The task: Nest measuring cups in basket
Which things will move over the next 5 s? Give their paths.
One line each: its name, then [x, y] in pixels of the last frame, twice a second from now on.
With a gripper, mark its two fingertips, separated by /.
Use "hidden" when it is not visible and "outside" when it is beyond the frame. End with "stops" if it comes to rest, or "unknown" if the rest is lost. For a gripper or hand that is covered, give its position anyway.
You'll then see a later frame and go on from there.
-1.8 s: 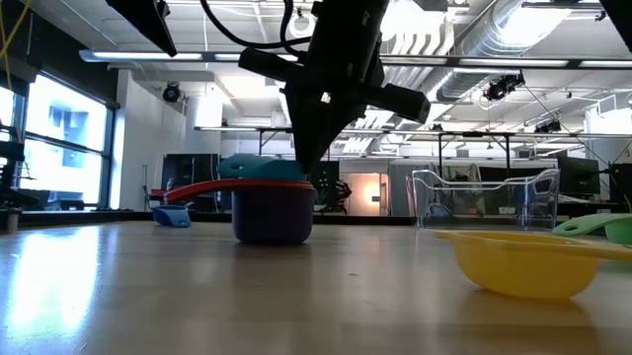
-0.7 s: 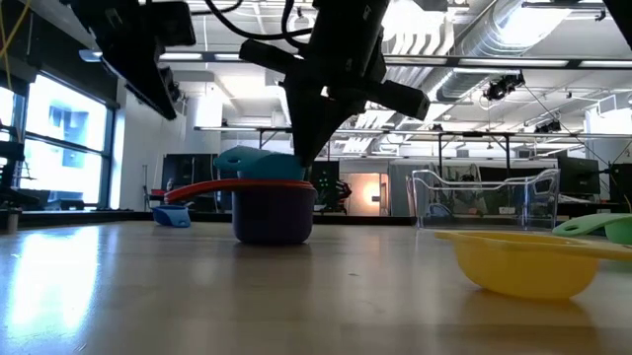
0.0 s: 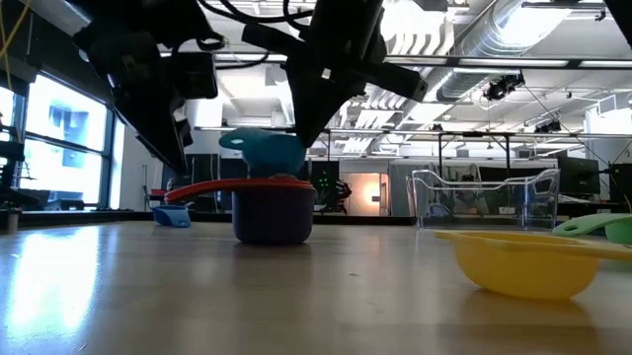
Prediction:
teal measuring cup: [267, 151] [267, 150] [266, 149] [265, 148] [262, 145] [254, 141] [246, 136] [239, 131] [245, 136] [263, 152] [269, 159]
robot's left gripper: [183, 173]/[178, 165] [171, 224]/[167, 219] [176, 221]/[171, 215] [189, 216]/[183, 209] [210, 199]/[203, 190] [188, 191]/[179, 181] [182, 96]/[173, 84] [147, 37]/[134, 25] [130, 49]/[115, 39] [133, 51]/[119, 42] [133, 52]/[119, 42]
robot's right gripper: [305, 144]/[305, 144] [305, 144]/[305, 144] [306, 143]/[306, 143] [303, 142]/[303, 142] [304, 142]/[304, 142] [309, 143]/[309, 143] [303, 139]/[303, 139] [263, 120]/[264, 120] [285, 138]/[285, 138] [302, 149]/[302, 149] [307, 153]/[308, 153]

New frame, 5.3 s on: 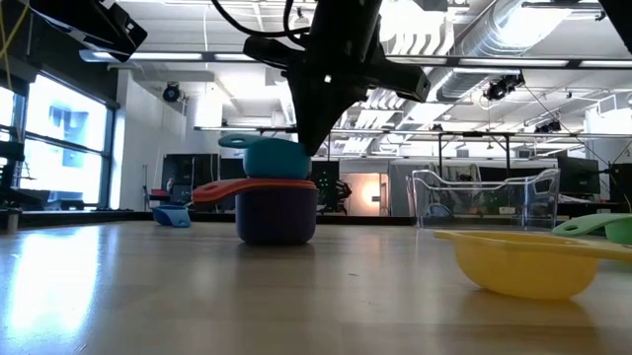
teal measuring cup: [271, 160] [270, 174] [269, 188] [269, 196] [269, 196] [257, 196] stops
robot's left gripper: [133, 52]/[119, 42] [133, 52]/[119, 42] [133, 52]/[119, 42] [131, 59]/[118, 50] [132, 59]/[119, 50] [133, 59]/[120, 50] [162, 97]/[153, 90] [181, 144]/[172, 138] [184, 192]/[175, 188] [200, 207]/[191, 204] [204, 202]/[194, 198]
robot's right gripper: [308, 153]/[308, 153] [308, 153]/[308, 154] [294, 147]/[310, 152] [290, 150]/[309, 156] [292, 185]/[309, 193] [266, 186]/[282, 194] [260, 184]/[276, 192] [259, 183]/[276, 192] [255, 181]/[271, 190] [261, 184]/[278, 193] [255, 181]/[271, 190]

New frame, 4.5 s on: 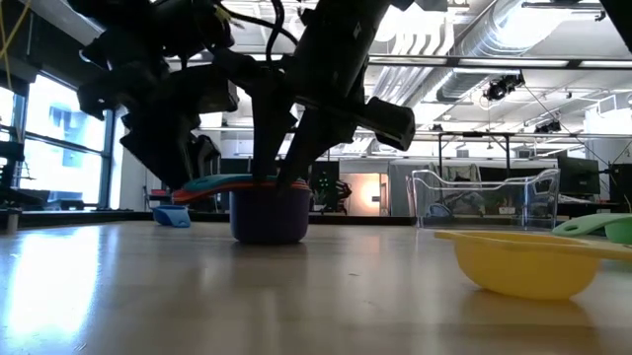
robot's left gripper: [200, 207]/[191, 204] [204, 202]/[194, 198] [210, 199]/[200, 196] [204, 192]/[193, 187] [208, 195]/[196, 190] [195, 184]/[183, 178] [175, 112]/[163, 104] [181, 50]/[173, 42] [195, 47]/[194, 41] [197, 59]/[200, 52] [198, 65]/[201, 59]
robot's right gripper: [261, 184]/[278, 193] [255, 181]/[271, 190] [257, 180]/[273, 189] [273, 189]/[291, 197] [241, 203]/[258, 213] [237, 200]/[255, 211] [254, 137]/[272, 148] [343, 99]/[361, 106] [423, 72]/[435, 75] [483, 108]/[492, 107] [543, 135]/[556, 136]

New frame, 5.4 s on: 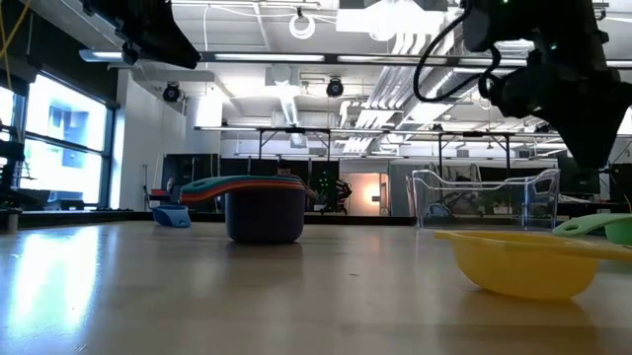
green measuring cup: [617, 229] [617, 229] [611, 225] [578, 207] [545, 189] [444, 124] [354, 71] [305, 64] [283, 84] [263, 110] [259, 152]
robot's right gripper: [588, 170]/[598, 169] outside outside outside [559, 189]/[559, 189] [426, 103]/[426, 103] [372, 84]/[372, 84] [320, 77]/[320, 77] [297, 95]/[297, 95] [271, 120]/[271, 120] [267, 154]/[267, 154]

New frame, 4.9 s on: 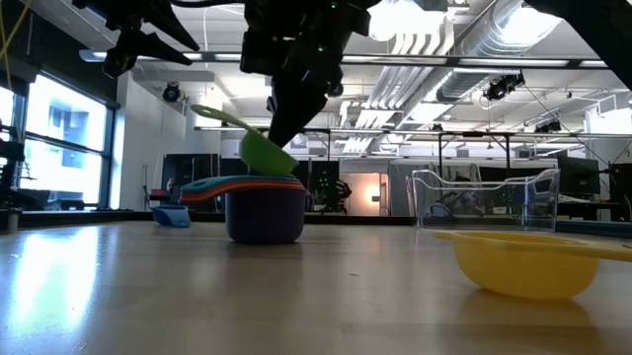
green measuring cup: [259, 149] [261, 165] [256, 183] [257, 190] stops
robot's left gripper: [193, 63]/[199, 51] [193, 63]/[199, 52] [192, 72]/[198, 61] [192, 76]/[198, 65] [171, 115]/[181, 111] [160, 157]/[170, 155] [152, 185]/[162, 185] [150, 202]/[160, 202] [152, 207]/[161, 207] [157, 207]/[159, 207] [166, 207]/[167, 207]
robot's right gripper: [269, 155]/[269, 155] [272, 169]/[272, 169] [275, 172]/[273, 173] [289, 164]/[288, 165] [293, 114]/[294, 115] [272, 63]/[274, 66] stops

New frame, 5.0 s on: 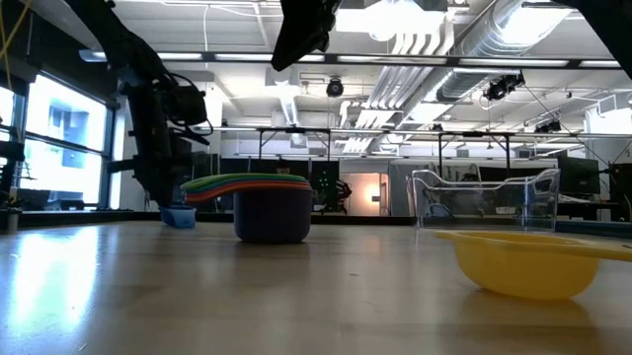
blue measuring cup: [177, 217] [200, 181] [216, 130] [232, 78] [247, 116] [244, 161] [245, 149] [259, 139] [258, 168] [257, 184] [257, 184]
robot's left gripper: [166, 207]/[167, 207] [195, 171]/[195, 171] [223, 117]/[223, 117] [240, 80]/[240, 80] [258, 112]/[258, 112] [255, 155]/[255, 155] [256, 148]/[256, 148] [268, 143]/[268, 143] [270, 161]/[270, 161] [270, 163]/[270, 160] [254, 120]/[254, 115]
robot's right gripper: [274, 66]/[276, 70] [275, 41]/[279, 46] [290, 23]/[297, 27] [292, 23]/[300, 28] [300, 31]/[307, 35] [308, 37]/[316, 41] [309, 37]/[316, 41] [310, 38]/[317, 42] [312, 39]/[319, 43] [313, 40]/[321, 44] [335, 35]/[343, 40]

